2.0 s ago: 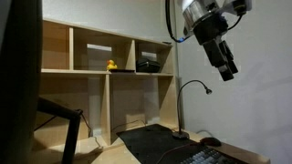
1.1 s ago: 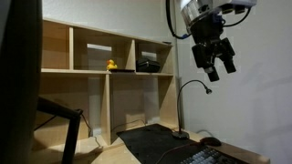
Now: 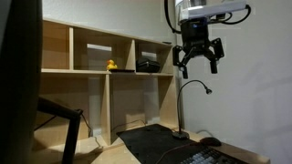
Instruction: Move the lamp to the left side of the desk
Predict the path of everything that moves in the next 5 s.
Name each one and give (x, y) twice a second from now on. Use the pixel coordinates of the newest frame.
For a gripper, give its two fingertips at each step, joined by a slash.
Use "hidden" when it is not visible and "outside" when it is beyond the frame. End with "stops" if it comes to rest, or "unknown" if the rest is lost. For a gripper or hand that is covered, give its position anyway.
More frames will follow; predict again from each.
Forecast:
gripper: (212, 73)/(187, 78) (209, 73)/(183, 77) (210, 70)/(184, 74) (209, 70)/(184, 73) (209, 70)/(184, 73) (209, 70)/(184, 73) (201, 61)/(180, 61) (201, 65)/(180, 64) (202, 76)/(185, 74) (202, 71)/(188, 72) (202, 62)/(189, 64)

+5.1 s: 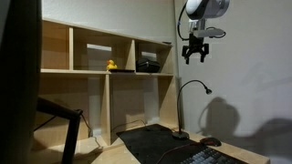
black gooseneck desk lamp: (186, 111) (186, 111) (186, 111) (186, 111) (186, 111) (186, 111) (186, 111) (186, 110) (182, 101) (164, 93) (155, 98)
gripper: (201, 62)/(188, 64) (195, 63)/(185, 66) (196, 74)/(188, 79) (192, 81)/(185, 84) (193, 83)/(186, 86) (192, 85)/(187, 87) (191, 84)/(190, 84) (191, 84)/(190, 84) (182, 70)/(181, 70) (161, 59)/(160, 59) (158, 64)/(157, 63)

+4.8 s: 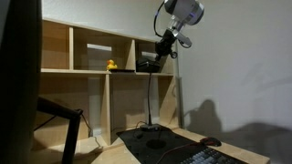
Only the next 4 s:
black gooseneck desk lamp: (155, 95) (155, 103) (127, 112) (125, 115) (123, 118) (122, 122) stops
gripper: (158, 61)/(157, 61) (148, 69)/(147, 68) (131, 68)/(130, 67) (115, 70)/(113, 69) (116, 74)/(114, 73) (123, 79)/(122, 79) (127, 79)/(124, 79) (132, 73)/(122, 69) (158, 57)/(147, 52)

